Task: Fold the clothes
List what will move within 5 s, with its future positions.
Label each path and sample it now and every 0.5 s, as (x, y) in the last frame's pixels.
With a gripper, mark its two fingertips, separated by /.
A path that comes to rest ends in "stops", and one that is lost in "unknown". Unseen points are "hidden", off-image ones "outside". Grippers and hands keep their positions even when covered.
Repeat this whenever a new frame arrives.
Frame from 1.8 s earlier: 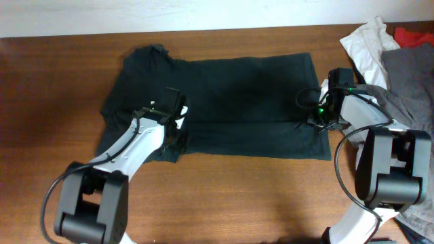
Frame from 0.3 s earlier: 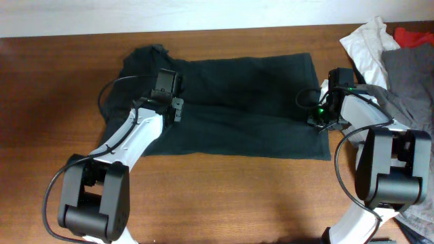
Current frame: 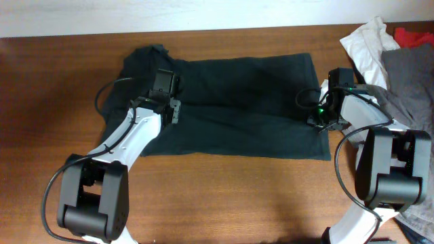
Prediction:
dark green T-shirt: (213, 106) (213, 108) (218, 110) (218, 112) (213, 119) (207, 124) (205, 125) stops
robot's left gripper: (151, 105)/(167, 107) (143, 112)/(167, 117) (130, 124)/(155, 123) (122, 144)/(145, 139) (99, 164)/(120, 153) (101, 171)/(119, 161) (100, 176)/(118, 164) (87, 165)/(112, 149) (81, 107)/(114, 98) (103, 81)/(128, 76) (111, 72)/(128, 70)
robot's right gripper: (308, 122)/(318, 124) (308, 125)/(320, 127) (309, 132)/(323, 135) (309, 133)/(323, 136) (308, 139)/(322, 142) (306, 138)/(321, 141) (308, 128)/(324, 131) (313, 117)/(330, 120) (292, 105)/(312, 105) (287, 107)/(307, 107) (287, 108)/(307, 108)

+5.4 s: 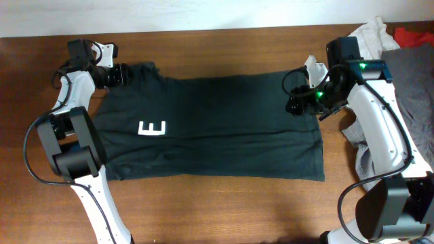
dark green T-shirt: (203, 126) (203, 126) (203, 126) (203, 126) (203, 126) (203, 127) (203, 127) (204, 132) (205, 137) (206, 144) (206, 150)
robot's left gripper: (119, 74)/(134, 73) (125, 73)/(128, 73) (129, 82)/(129, 82) (131, 86)/(131, 86) (131, 86)/(131, 86) (131, 86)/(131, 86) (131, 86)/(131, 86) (120, 76)/(120, 76) (114, 93)/(114, 93) (106, 116)/(106, 116) (104, 131)/(104, 131)
robot's right gripper: (287, 108)/(307, 108) (287, 108)/(306, 108) (284, 92)/(305, 92) (286, 65)/(309, 66) (284, 72)/(307, 72) (292, 72)/(297, 72) (297, 79)/(298, 79) (306, 75)/(309, 75) (320, 96)/(323, 97) (323, 109)/(326, 110) (323, 119)/(327, 119)

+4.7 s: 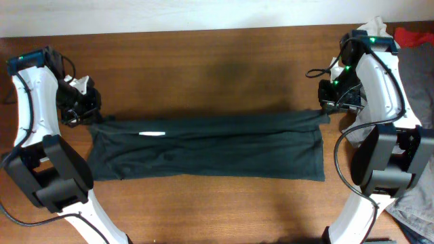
robot's left gripper: (105, 123)/(105, 123) (104, 134)/(104, 134) (109, 151)/(109, 151) (109, 164)/(109, 164) (109, 164)/(109, 164) (105, 166)/(113, 163) (145, 132)/(152, 129) (157, 128)/(168, 126) (154, 128)/(162, 127) (154, 128)/(163, 127) (159, 133)/(162, 132)
robot's right gripper: (323, 112)/(326, 113) (324, 121)/(328, 122) (322, 132)/(326, 133) (319, 142)/(329, 143) (316, 143)/(329, 145) (309, 154)/(321, 155) (308, 159)/(320, 160) stops

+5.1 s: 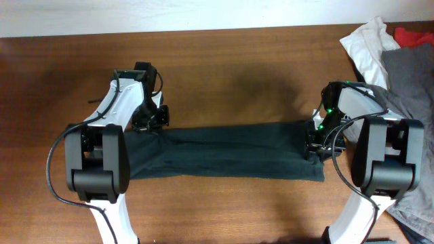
robot's left gripper: (160, 132)/(161, 132) (168, 118)/(168, 118) (195, 142)/(195, 142) (197, 155)/(197, 155) (217, 152)/(221, 154) (202, 134)/(204, 135) (191, 144)/(193, 144) (185, 164)/(188, 165) (183, 148)/(187, 149) (172, 144)/(176, 145) (148, 140)/(157, 140)
robot's right gripper: (307, 159)/(320, 161) (307, 159)/(320, 161) (307, 159)/(320, 161) (307, 159)/(320, 161) (307, 159)/(320, 161) (307, 159)/(320, 161) (307, 159)/(320, 161) (307, 159)/(320, 161) (303, 157)/(321, 160) (310, 146)/(329, 151) (302, 150)/(306, 151)

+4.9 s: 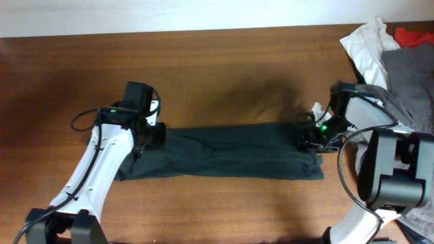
dark green T-shirt: (205, 151) (209, 153) (217, 150) (201, 152) (198, 152) stops
robot's left gripper: (150, 140)/(159, 140) (146, 141)/(155, 141) (135, 143)/(144, 141) (137, 143)/(146, 141) (137, 143)/(146, 142) (137, 143)/(146, 142) (137, 144)/(146, 142) (137, 144)/(146, 143) (135, 146)/(147, 144) (121, 149)/(139, 145) (107, 153)/(130, 145)
robot's right gripper: (300, 150)/(312, 151) (314, 152)/(314, 152) (321, 138)/(321, 138) (265, 139)/(266, 139) (234, 143)/(241, 141) (216, 147)/(227, 142) (240, 128)/(252, 124) (240, 149)/(250, 146) (218, 161)/(227, 157) (239, 137)/(251, 132) (263, 128)/(277, 124)

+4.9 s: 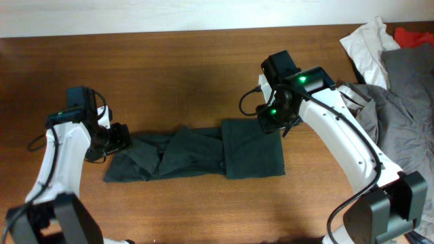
dark green T-shirt: (197, 152) (197, 152) (199, 152) (141, 145) (158, 146) (175, 147) (182, 147) (183, 147) (187, 148) stops
robot's left gripper: (107, 152)/(130, 143) (116, 158)/(137, 151) (127, 158)/(127, 157) (72, 135)/(73, 135) (133, 126)/(134, 126) (188, 125)/(189, 125) (206, 135)/(207, 135) (198, 136)/(199, 136) (212, 133)/(213, 133) (195, 129)/(208, 130) (158, 130)/(159, 130)
robot's right gripper: (263, 127)/(276, 124) (264, 129)/(277, 125) (264, 130)/(278, 126) (264, 130)/(278, 126) (277, 125)/(291, 123) (281, 125)/(296, 122) (281, 125)/(296, 123) (281, 125)/(297, 123) (281, 125)/(297, 123) (281, 127)/(298, 124) (250, 132)/(261, 127)

